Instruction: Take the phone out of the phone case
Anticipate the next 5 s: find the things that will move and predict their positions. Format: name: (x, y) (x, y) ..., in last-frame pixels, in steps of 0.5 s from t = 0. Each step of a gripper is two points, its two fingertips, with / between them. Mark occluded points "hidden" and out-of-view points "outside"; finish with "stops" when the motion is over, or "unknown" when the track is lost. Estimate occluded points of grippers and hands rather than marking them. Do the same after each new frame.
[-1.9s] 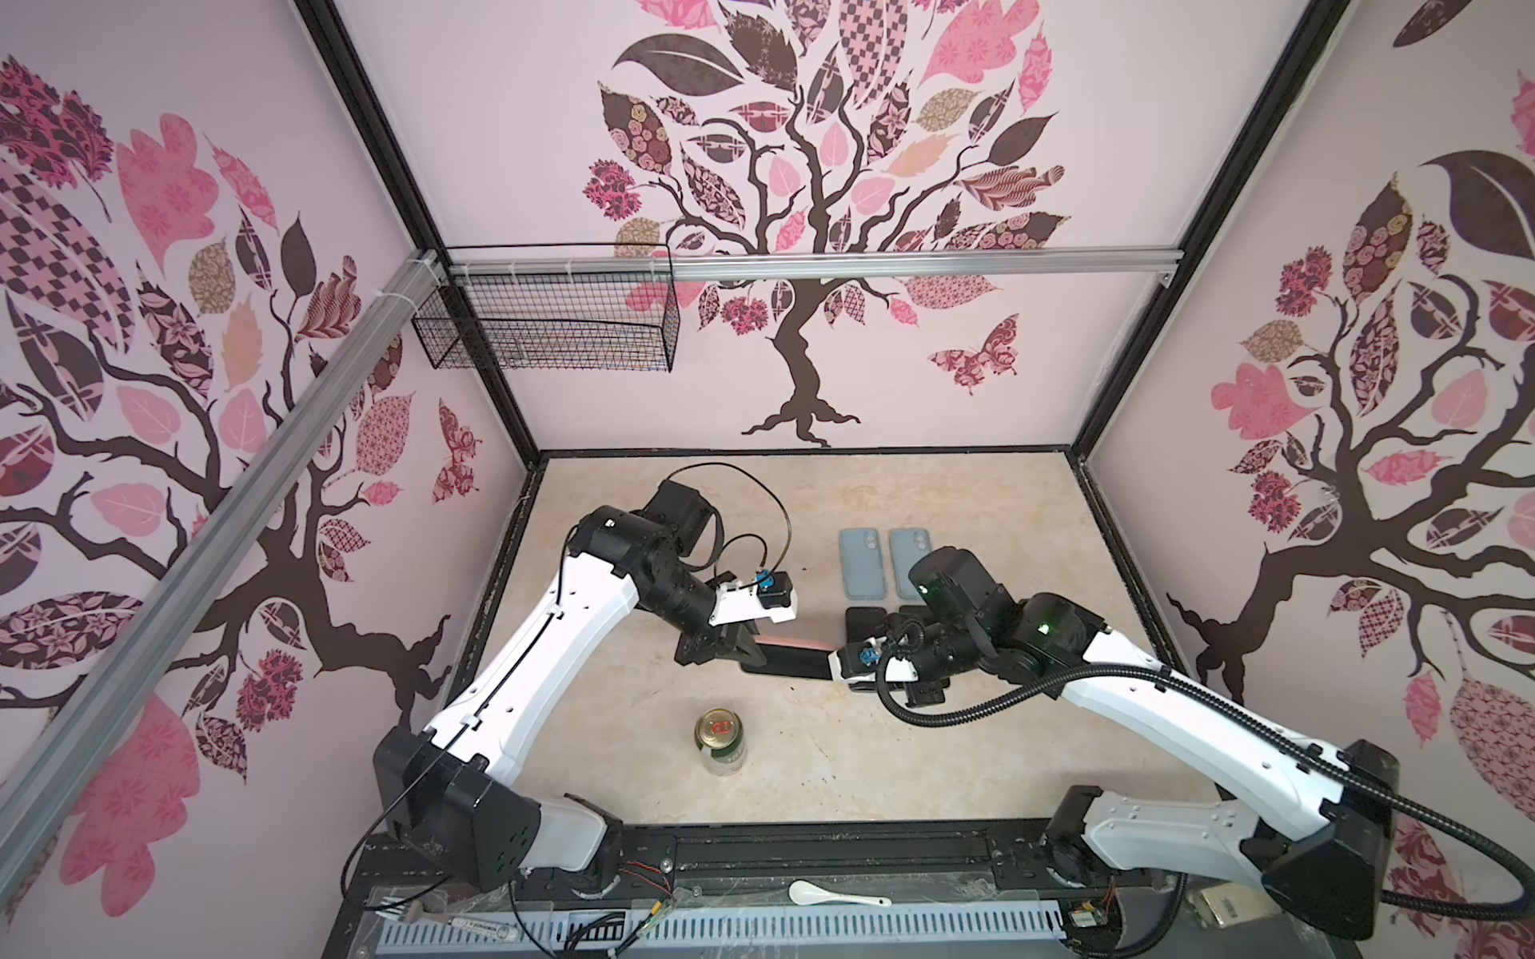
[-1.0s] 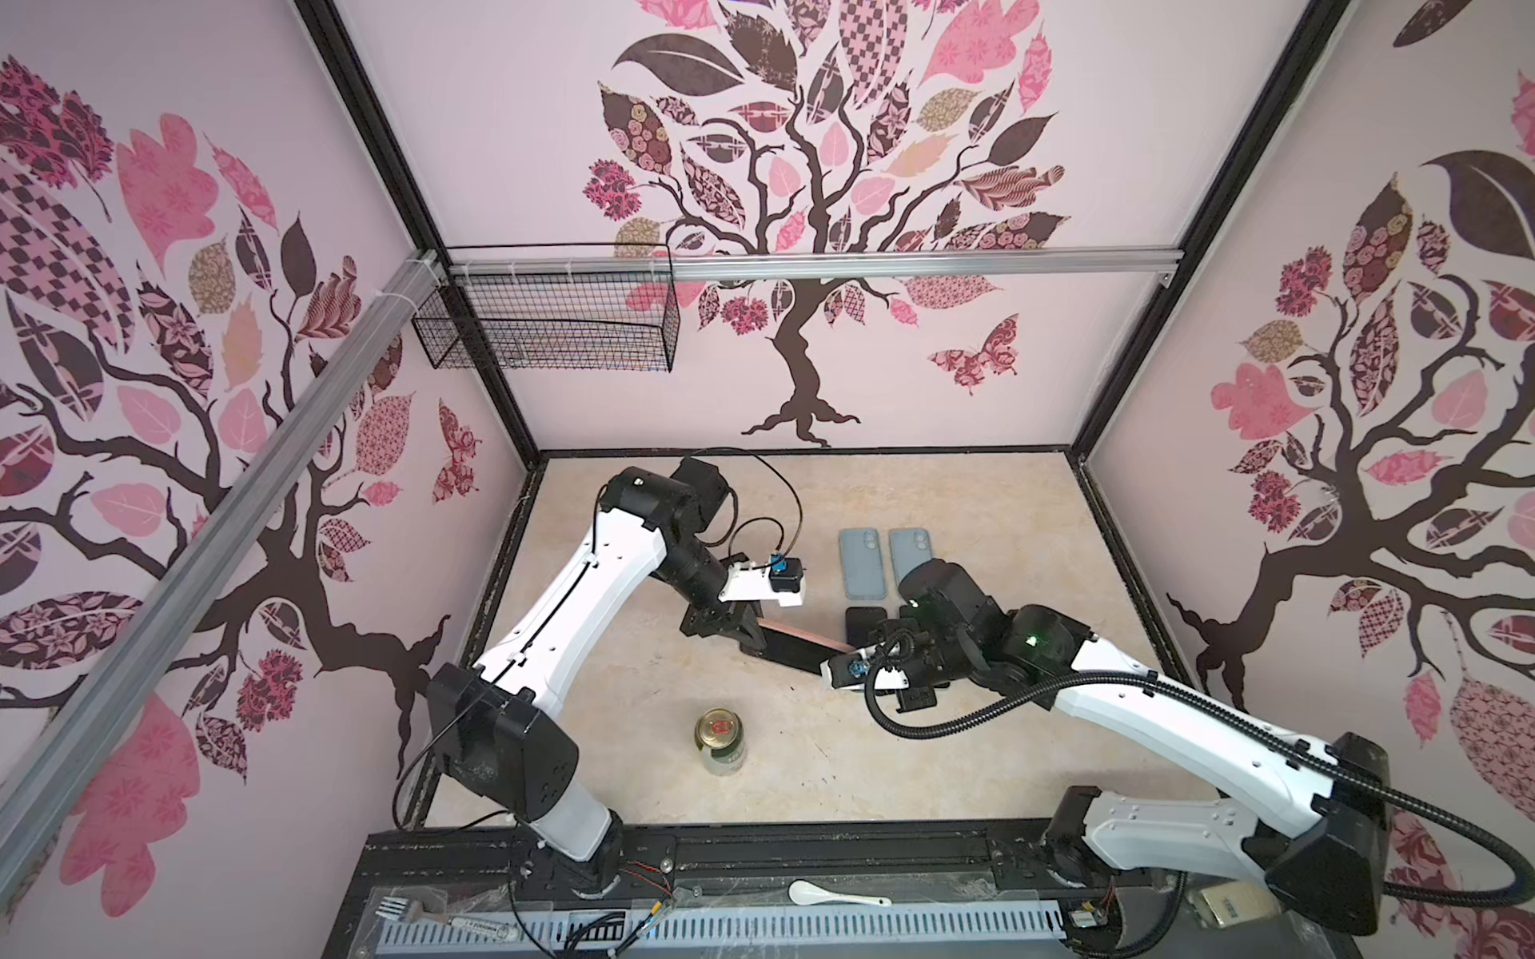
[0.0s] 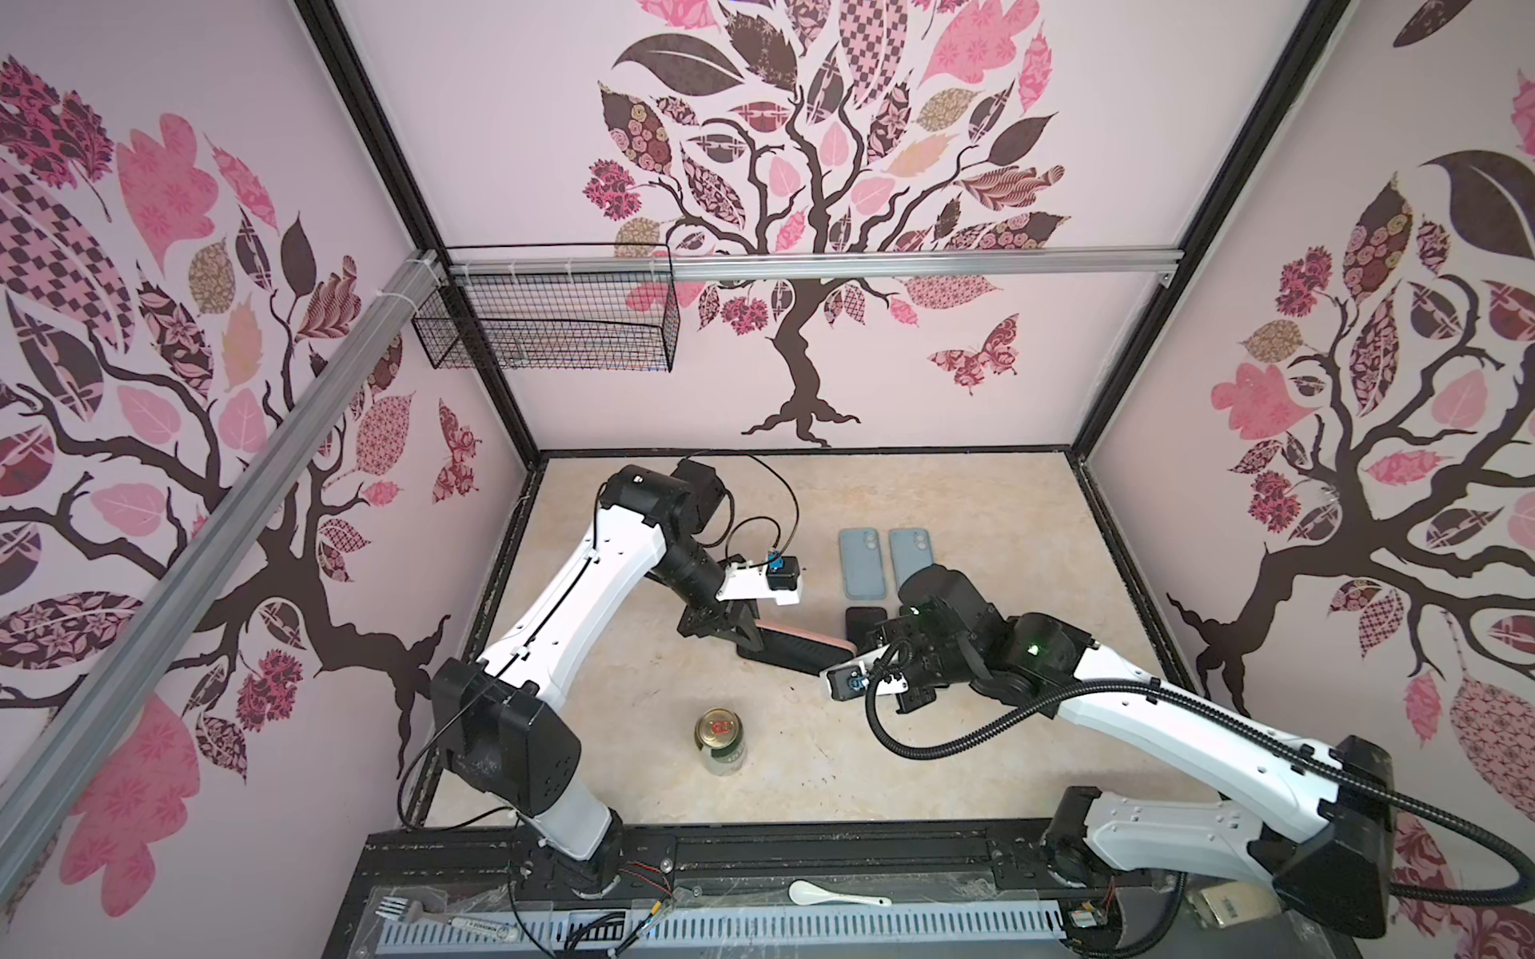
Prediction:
black phone: (796, 650) (796, 646) (796, 599) (801, 589) (806, 578) (806, 582) (817, 598) (813, 579) (813, 578) (811, 582) (815, 596)
pink phone case: (796, 647) (796, 644) (796, 597) (801, 586) (806, 575) (806, 580) (817, 596) (813, 577) (813, 576) (811, 580) (815, 594)
robot's left gripper: (762, 637)/(760, 643) (761, 636)/(759, 641) (759, 599)/(758, 606) (765, 588)/(766, 596) (772, 586)/(772, 594) (772, 594)/(772, 602) (782, 610)/(782, 618) (777, 589)/(778, 597) (778, 588)/(778, 596) (777, 599)/(777, 606) (781, 608)/(781, 616)
robot's right gripper: (844, 677)/(841, 668) (845, 661)/(845, 658) (868, 636)/(871, 618) (872, 616)/(887, 588) (871, 610)/(887, 582) (867, 609)/(883, 581) (860, 608)/(875, 579) (877, 603)/(899, 569) (870, 611)/(889, 577) (864, 612)/(882, 579) (859, 621)/(872, 590)

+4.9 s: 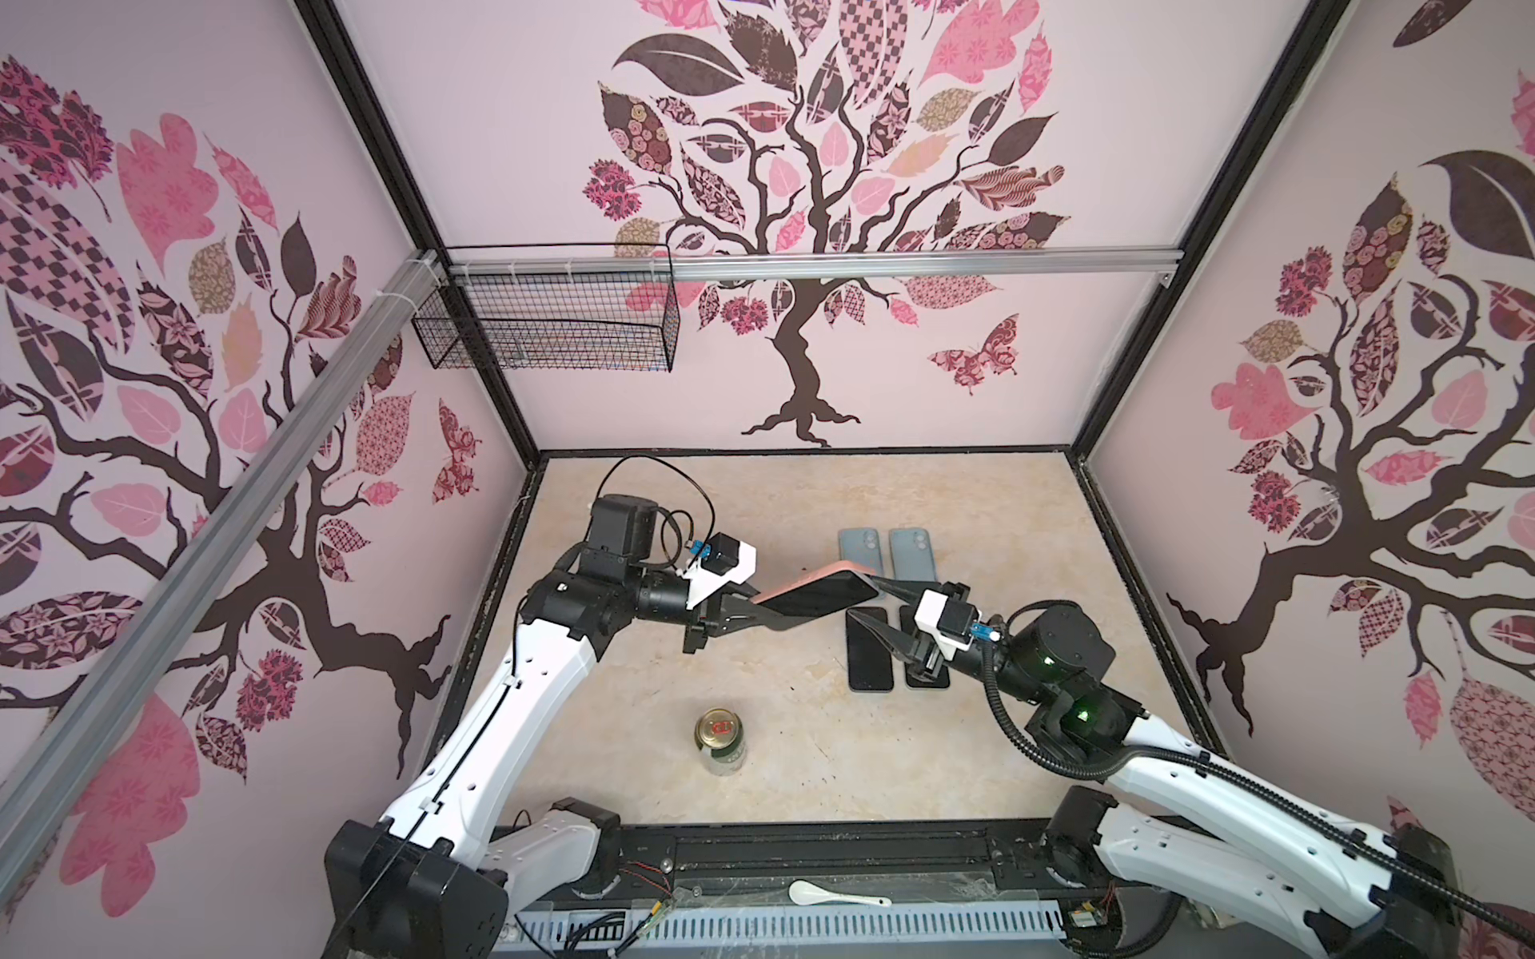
black phone: (815, 597) (817, 593) (823, 595) (837, 616) (854, 628) (849, 645) (844, 657) (844, 659) (844, 659) (844, 657) (844, 678)
pink phone case: (815, 595) (817, 590) (823, 592) (837, 614) (854, 626) (849, 643) (844, 655) (844, 657) (844, 657) (842, 655) (784, 620)
robot's left gripper: (781, 609)/(781, 617) (786, 601)/(785, 610) (792, 599)/(791, 607) (788, 552)/(797, 613) (769, 564)/(790, 594) (775, 592)/(801, 620) (794, 605)/(818, 632) (804, 619)/(821, 641) (812, 631)/(824, 649) (813, 636)/(814, 638) (774, 598)/(776, 599)
robot's right gripper: (858, 621)/(873, 589) (858, 617)/(862, 594) (857, 613)/(858, 601) (844, 621)/(846, 611) (836, 631)/(838, 623) (817, 648)/(817, 640) (811, 662)/(810, 653) (812, 664)/(812, 656) (814, 665)/(814, 656) (814, 662)/(814, 653) (821, 680)/(820, 671)

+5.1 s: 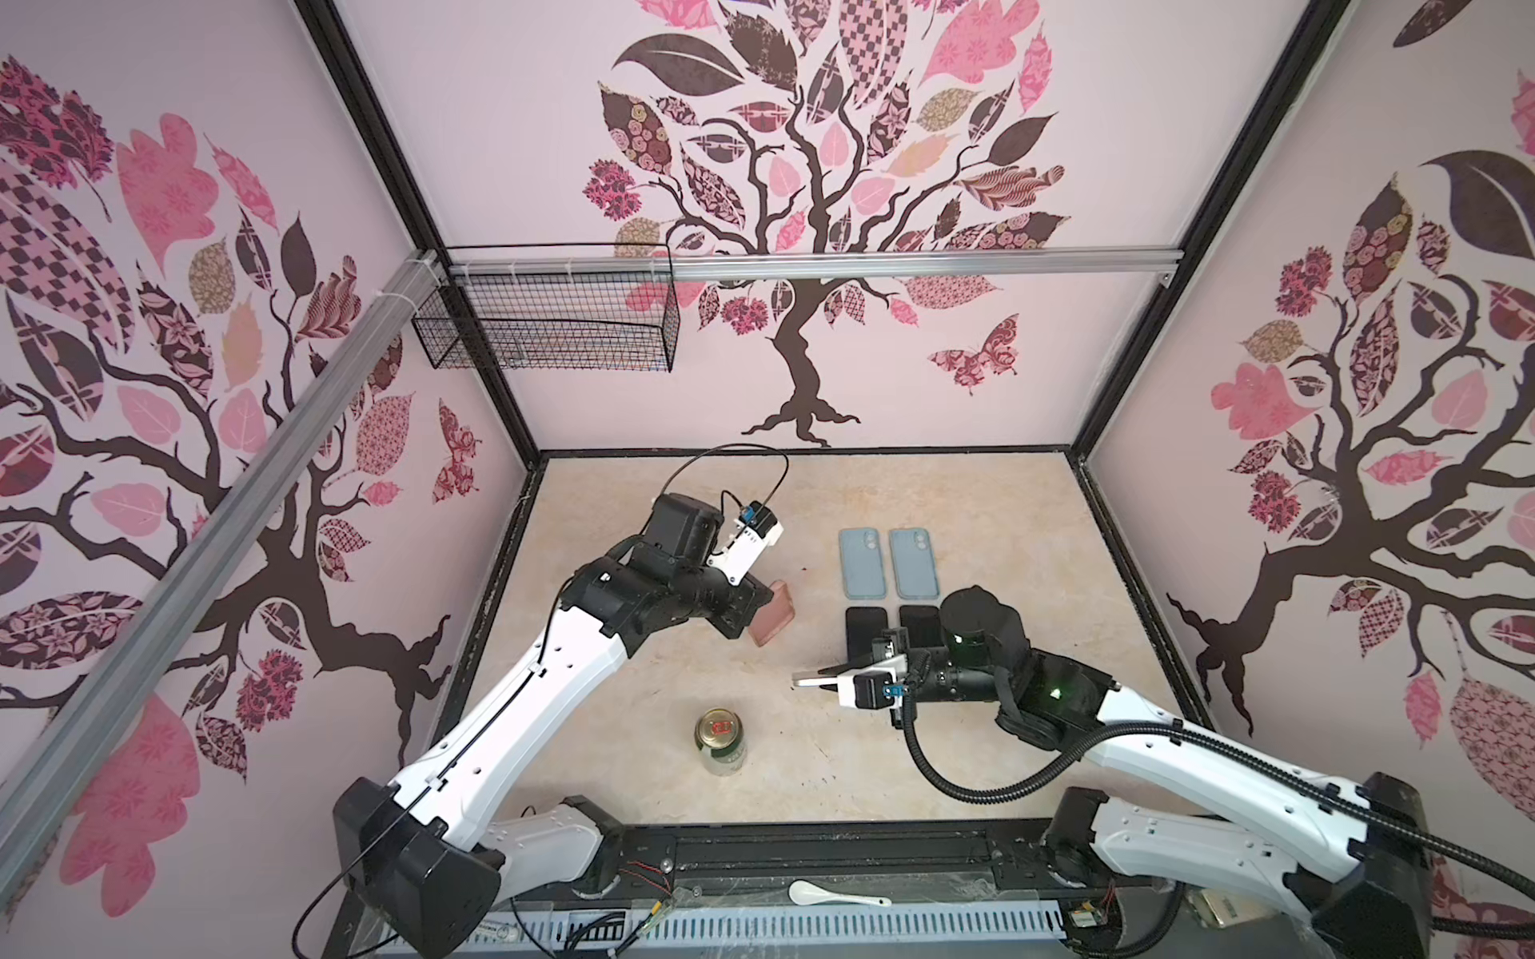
black phone: (844, 683) (851, 661) (857, 643) (862, 640) (872, 613) (855, 621) (843, 627) (839, 632) (835, 637) (836, 624) (839, 595)
robot's left gripper: (767, 594)/(768, 595) (752, 562)/(753, 563) (752, 566)/(754, 566) (730, 552)/(755, 560) (738, 522)/(770, 544) (795, 587)/(811, 625) (811, 602)/(818, 637) (816, 616)/(820, 642) (821, 631)/(821, 636) (821, 622)/(822, 624) (819, 585)/(820, 587)
robot's right gripper: (824, 685)/(824, 676) (855, 628)/(858, 621) (855, 626)/(858, 620) (858, 629)/(861, 623) (887, 578)/(890, 575) (876, 589)/(876, 585) (869, 600)/(868, 595) (864, 611)/(862, 606) (858, 614)/(857, 609) (869, 607)/(864, 579) (884, 611)/(877, 582)

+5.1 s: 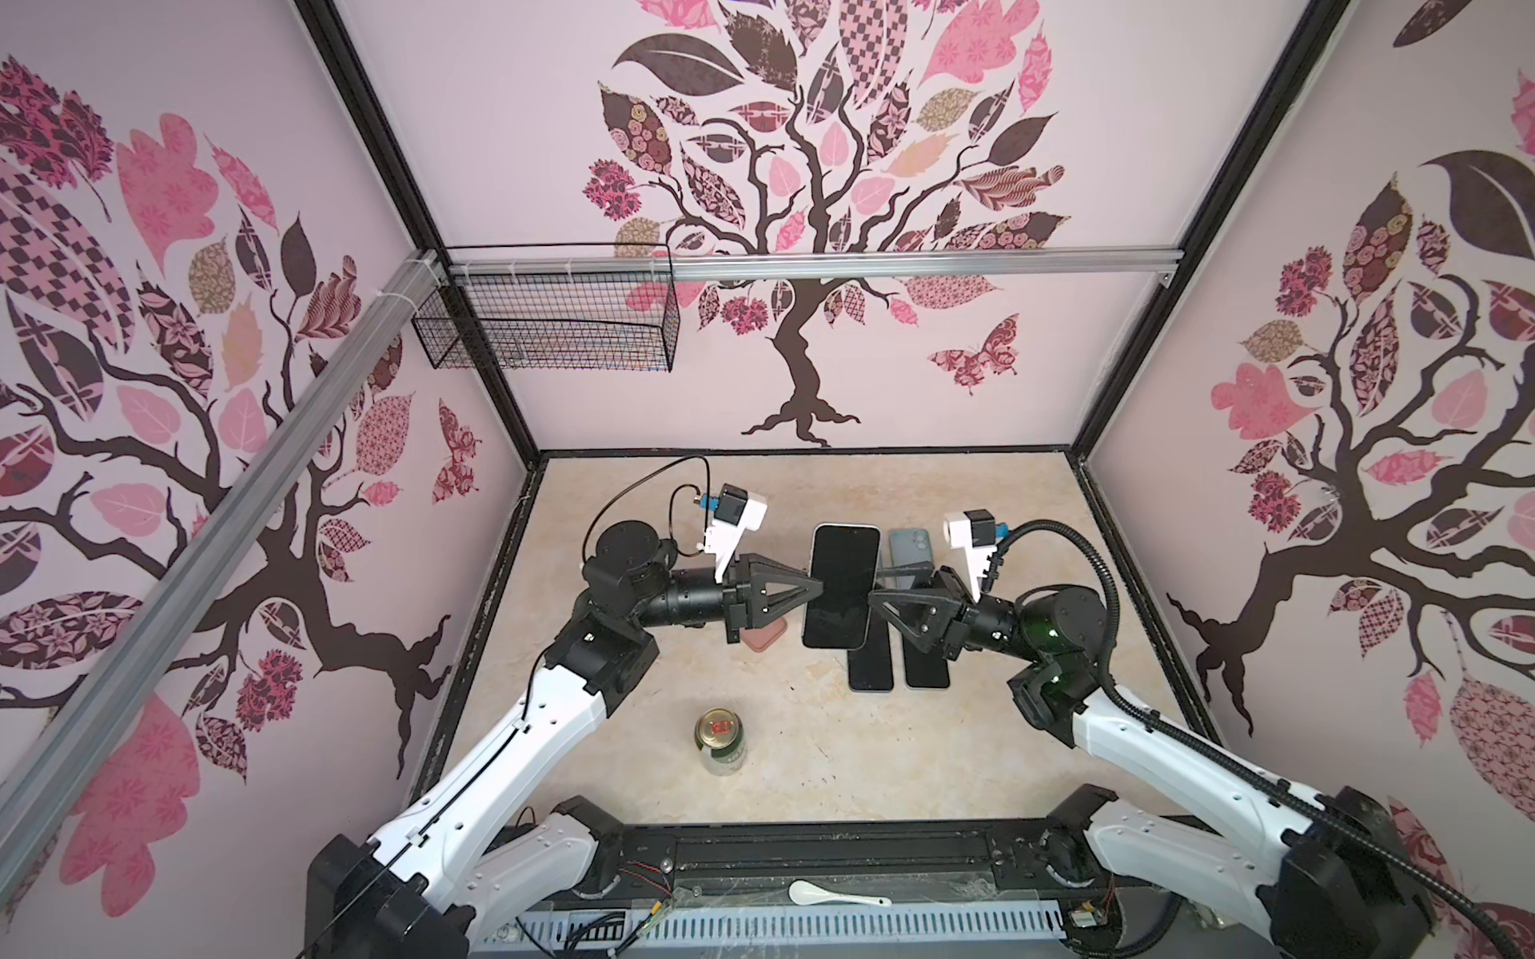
black phone: (839, 587) (842, 592) (849, 588) (879, 593) (889, 603) (867, 620) (841, 638) (827, 643) (820, 645) stops
robot's left gripper: (821, 585)/(821, 587) (822, 590)/(823, 592) (801, 578)/(828, 608) (748, 600)/(798, 610) (762, 624)/(814, 635) (787, 646)/(823, 650) (790, 653)/(805, 653) (779, 659)/(793, 658) (779, 652)/(794, 651) stops
robot's right gripper: (880, 610)/(873, 586) (869, 599)/(868, 596) (874, 593)/(875, 590) (890, 587)/(893, 587) (893, 591)/(897, 591) (865, 609)/(868, 609) (842, 622)/(845, 623) (833, 628)/(836, 629) (827, 632)/(829, 634) stops

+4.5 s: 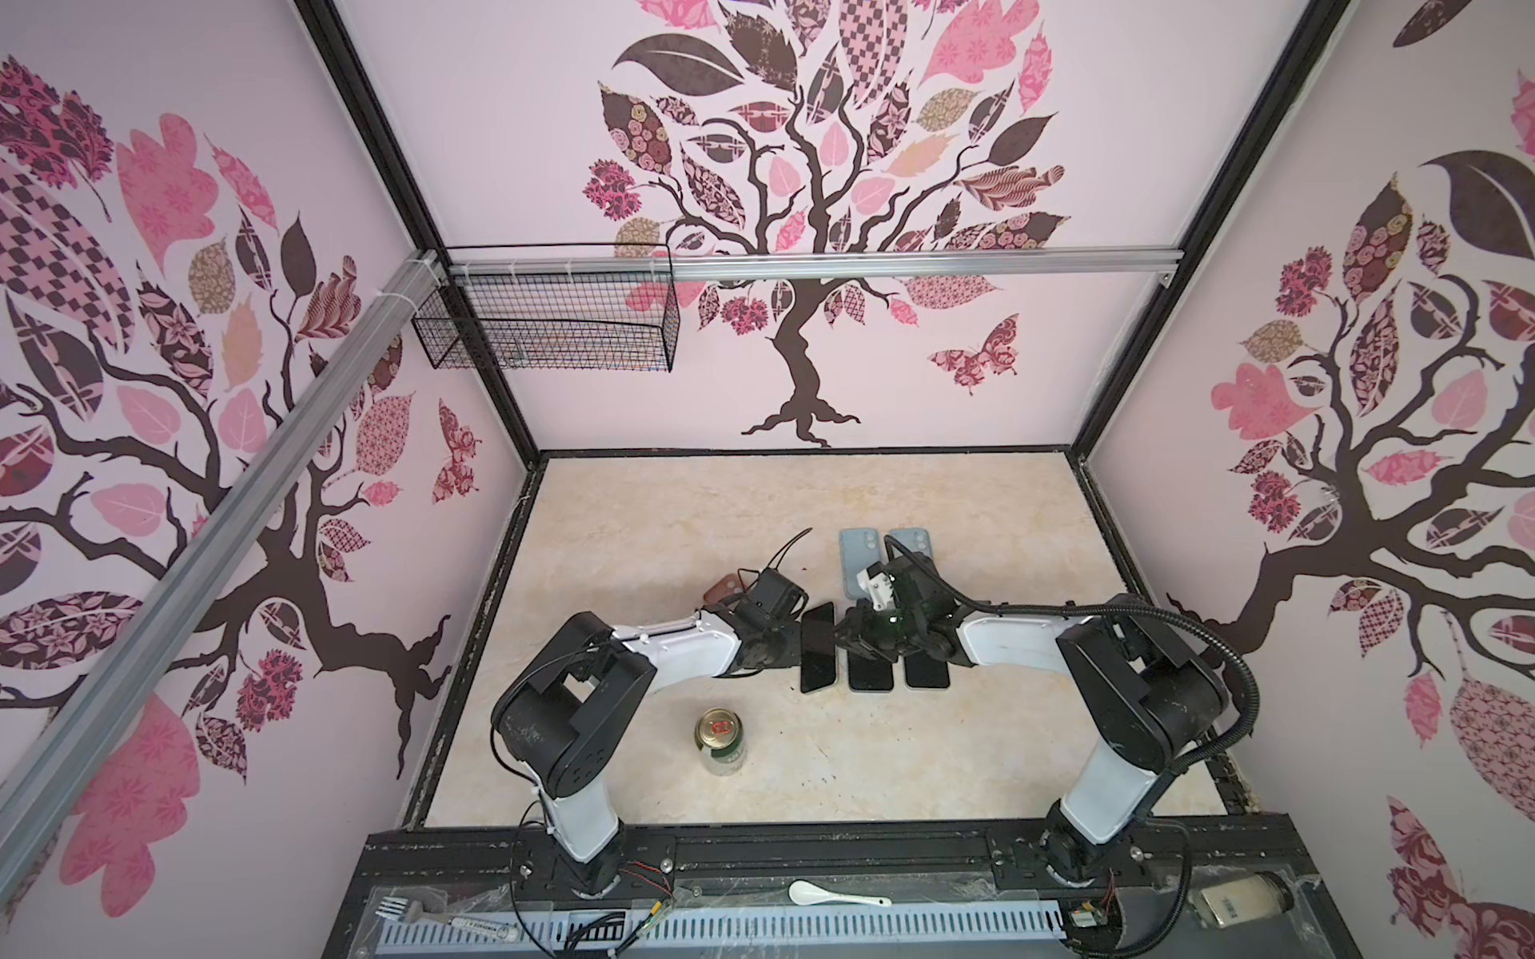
robot's left gripper: (785, 649)/(792, 649) (787, 648)/(791, 648) (787, 646)/(791, 646) (787, 646)/(791, 646) (782, 643)/(786, 642) (776, 611)/(787, 610) (695, 606)/(722, 598) (664, 627)/(692, 608) stops
robot's right gripper: (824, 633)/(827, 635) (819, 632)/(821, 634) (817, 641)/(828, 647) (816, 638)/(831, 646) (819, 636)/(835, 644) (828, 608)/(848, 611) (776, 596)/(795, 588) (749, 578)/(763, 571) (740, 590)/(751, 583) (746, 591)/(751, 588) (736, 573)/(736, 573)

